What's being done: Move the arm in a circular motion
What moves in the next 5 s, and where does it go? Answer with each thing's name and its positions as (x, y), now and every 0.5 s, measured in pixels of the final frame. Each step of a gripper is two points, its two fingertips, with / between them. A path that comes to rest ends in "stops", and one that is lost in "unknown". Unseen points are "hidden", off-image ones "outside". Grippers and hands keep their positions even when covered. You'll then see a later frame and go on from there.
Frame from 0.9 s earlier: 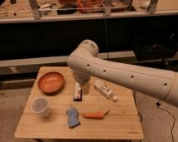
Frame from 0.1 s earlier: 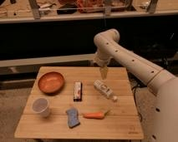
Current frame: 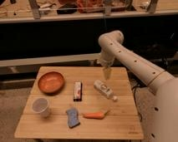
robot's right gripper: (106, 81)/(98, 67) (119, 91)/(113, 77) (124, 108)/(118, 90) (116, 117)/(109, 95) (97, 108)/(88, 87) (86, 93)/(76, 76) (94, 82)/(86, 67) (109, 85)/(102, 71) (121, 92)/(116, 77) (125, 106)/(120, 88) (125, 123)/(120, 99)

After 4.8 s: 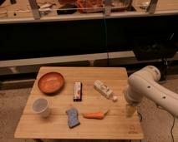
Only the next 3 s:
robot's right gripper: (127, 118)/(122, 96) (120, 123)/(114, 99) (101, 106)/(93, 85) (86, 94)/(77, 76) (90, 86)/(83, 69) (107, 81)/(100, 65) (123, 85)/(117, 70)

